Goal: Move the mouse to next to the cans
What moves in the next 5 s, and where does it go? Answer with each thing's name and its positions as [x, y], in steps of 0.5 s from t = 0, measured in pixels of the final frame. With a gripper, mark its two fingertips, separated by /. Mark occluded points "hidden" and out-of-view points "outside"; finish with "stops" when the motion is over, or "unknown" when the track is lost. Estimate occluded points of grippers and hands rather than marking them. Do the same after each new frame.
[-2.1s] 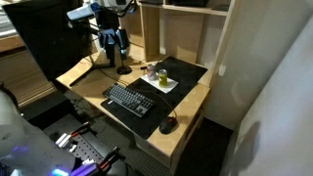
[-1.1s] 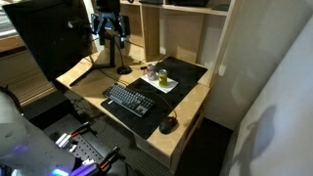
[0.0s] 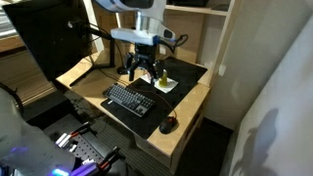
black wired computer mouse: [168, 125] [168, 125] [168, 125] [168, 125] [168, 125] [168, 125] [168, 125] [168, 125] [168, 125] [168, 126] [171, 111]
gripper: [152, 88]/[133, 82] [159, 120]/[143, 110] [163, 113]/[146, 106] [166, 121]/[154, 112] [168, 125]/[157, 115] [168, 127]/[157, 117] [176, 127]/[164, 118] [177, 125]/[165, 117] [177, 126]/[165, 119] [175, 126]/[166, 120] [178, 117]/[171, 109]

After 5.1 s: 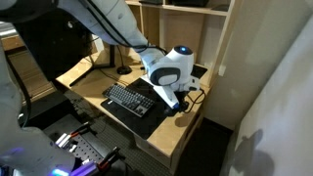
black wired computer mouse: [172, 109] [172, 84] [169, 60] [172, 37] [178, 42] [179, 53] [179, 66] [178, 80] [179, 88] [180, 92] [180, 92]
gripper: [180, 112]/[173, 104] [185, 92]/[176, 84] [179, 61]/[171, 52] [183, 37]/[175, 30] [186, 43]/[179, 37] [188, 54]/[182, 47] [184, 69]/[179, 62] [184, 85]/[179, 79] [184, 93]/[179, 86] [186, 97]/[180, 88] [189, 96]/[184, 86]

